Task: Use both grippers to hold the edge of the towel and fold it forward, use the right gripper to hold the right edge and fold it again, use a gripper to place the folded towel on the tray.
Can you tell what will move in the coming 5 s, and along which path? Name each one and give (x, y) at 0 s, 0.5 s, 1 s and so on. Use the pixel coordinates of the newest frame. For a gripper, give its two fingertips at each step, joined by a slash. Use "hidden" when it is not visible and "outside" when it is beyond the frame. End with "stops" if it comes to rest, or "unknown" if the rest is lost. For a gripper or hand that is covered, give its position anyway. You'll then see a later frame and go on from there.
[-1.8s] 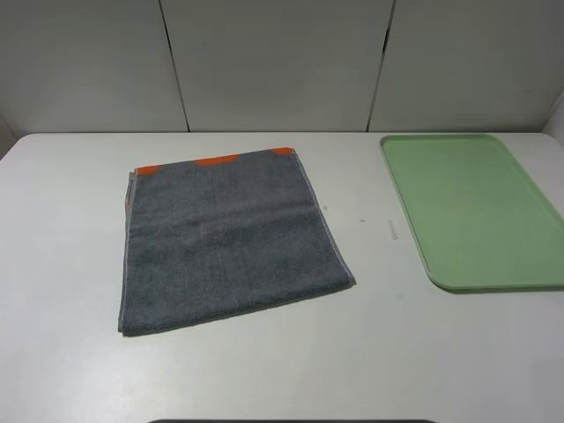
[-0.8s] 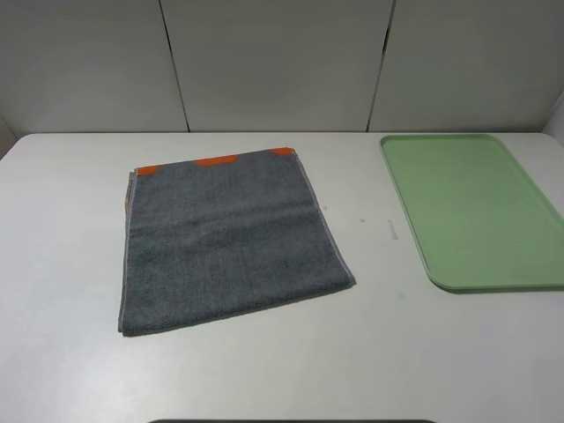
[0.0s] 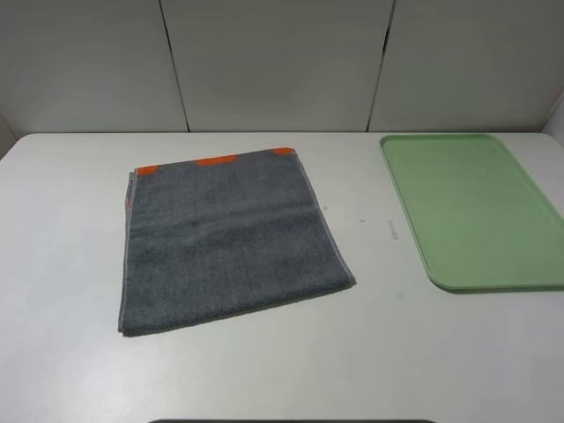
left gripper: outside outside outside (33, 291)/(1, 213) (59, 334)/(28, 249) (85, 350)/(78, 264) (104, 349)/(100, 267) (122, 348)/(122, 271) (137, 352)/(141, 278) (145, 354)/(149, 284) (151, 353)/(153, 285)
right gripper: outside outside outside (479, 191)/(545, 137) (390, 241)/(421, 169) (351, 279)/(363, 205) (346, 289)/(354, 220) (341, 300)/(346, 234) (339, 311)/(339, 249) (342, 322)/(335, 262) (329, 333)/(317, 273)

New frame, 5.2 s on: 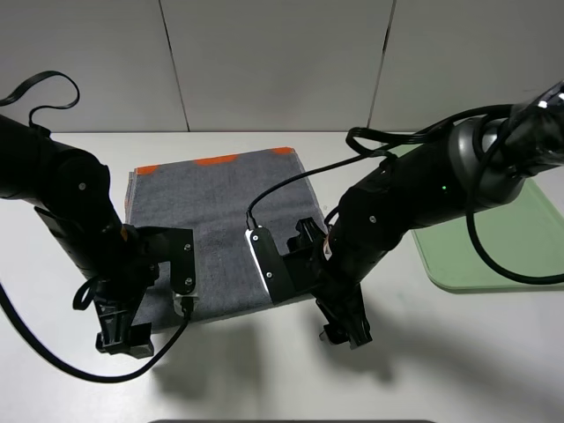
grey towel with orange pattern: (227, 240) (227, 240) (227, 240) (227, 240) (227, 240) (227, 241) (226, 242) (225, 244) (222, 247) stops
left gripper: (152, 354)/(154, 286) (148, 362)/(153, 292) (147, 361)/(153, 294) (148, 355)/(155, 291) (148, 349)/(156, 289) (150, 345)/(156, 290) (150, 345)/(156, 291) (150, 340)/(154, 299) (148, 332)/(150, 312) (146, 327)/(147, 320) (142, 326)/(143, 319)
right gripper: (322, 338)/(308, 277) (321, 338)/(308, 277) (321, 337)/(311, 277) (324, 337)/(315, 277) (334, 333)/(322, 280) (330, 317)/(325, 292) (323, 308)/(322, 298) (321, 305)/(321, 299) (321, 303)/(321, 298) (321, 302)/(321, 296) (324, 298)/(324, 293)

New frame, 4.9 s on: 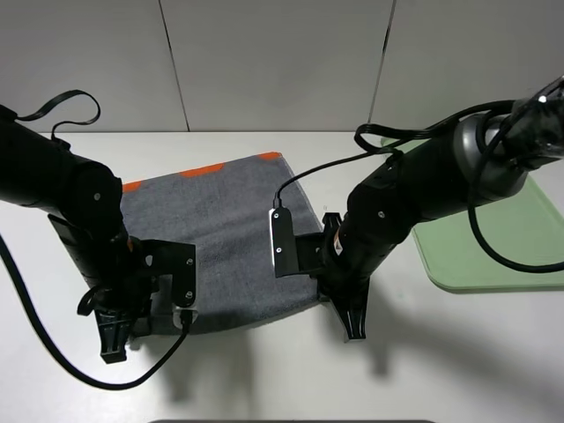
grey towel with orange pattern: (219, 249) (219, 248) (219, 253) (218, 265) (220, 275) (215, 275) (214, 272) (209, 268) (205, 264) (208, 265) (201, 263)
left gripper: (144, 327)/(145, 320) (127, 322)/(128, 315) (108, 322)/(109, 315) (92, 331)/(93, 324) (92, 339)/(93, 332) (92, 330)/(93, 323) (96, 306)/(97, 299) (95, 277)/(96, 270) (93, 259)/(94, 253) (104, 261)/(105, 255) (105, 250)/(106, 244)
right gripper: (323, 300)/(323, 295) (332, 289)/(332, 283) (346, 286)/(346, 279) (356, 290)/(356, 283) (365, 303)/(365, 296) (354, 276)/(354, 269) (339, 251)/(339, 244) (328, 236)/(328, 229) (316, 227)/(316, 220) (306, 221)/(306, 214) (300, 226)/(300, 219)

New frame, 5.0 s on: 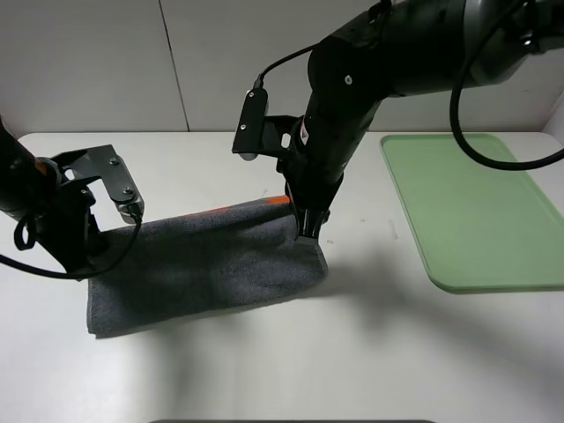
grey towel with orange pattern: (201, 263) (191, 257) (192, 255) (192, 253) (192, 251) stops
left gripper: (105, 250)/(106, 244) (95, 240)/(96, 234) (107, 239)/(108, 233) (115, 236)/(115, 230) (113, 234)/(117, 225) (110, 238)/(121, 222) (106, 240)/(125, 219) (89, 227)/(126, 208) (37, 217)/(90, 194) (0, 214)/(33, 188) outside
right gripper: (300, 226)/(300, 219) (288, 227)/(288, 221) (288, 233)/(288, 227) (287, 236)/(287, 230) (287, 237)/(284, 228) (287, 239)/(280, 222) (288, 241)/(277, 217) (294, 232)/(281, 211) (311, 234)/(324, 201) (306, 245)/(358, 198) (300, 245)/(358, 202)

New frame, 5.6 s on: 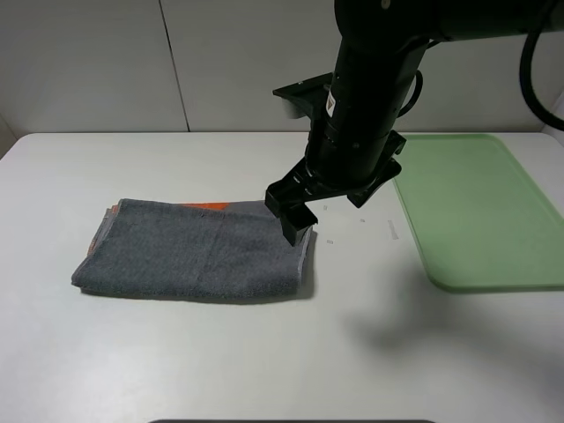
grey towel with orange pattern: (196, 251) (196, 251) (196, 251) (196, 251) (196, 251) (196, 251) (196, 251) (196, 251) (196, 251) (209, 250) (231, 247)
right gripper: (293, 245)/(358, 207) (293, 245)/(358, 207) (293, 245)/(358, 207) (276, 252)/(344, 220) (244, 227)/(318, 208) (239, 229)/(307, 214) (249, 249)/(311, 233) (260, 252)/(318, 237) (266, 252)/(320, 238) (286, 247)/(314, 239) (310, 235)/(317, 232)

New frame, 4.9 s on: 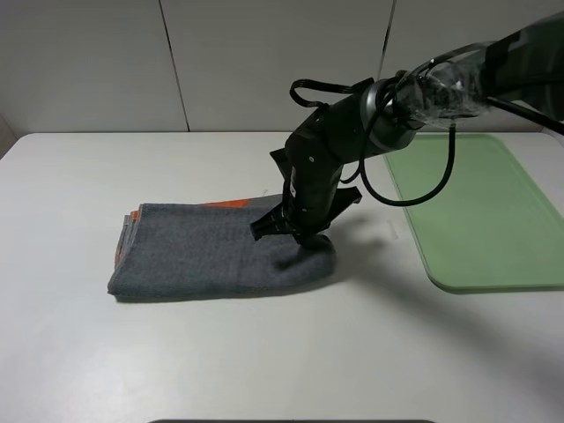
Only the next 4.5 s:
grey towel with orange pattern: (221, 249) (263, 240) (293, 227) (310, 218) (302, 224) (283, 235) (271, 239) stops
right gripper: (303, 243)/(310, 241) (332, 209)/(338, 206) (350, 191)/(356, 187) (361, 167)/(367, 164) (332, 172)/(339, 169) (284, 195)/(292, 192) (257, 206)/(266, 202) (238, 211)/(257, 205) (203, 214)/(258, 199) (196, 216)/(262, 195)

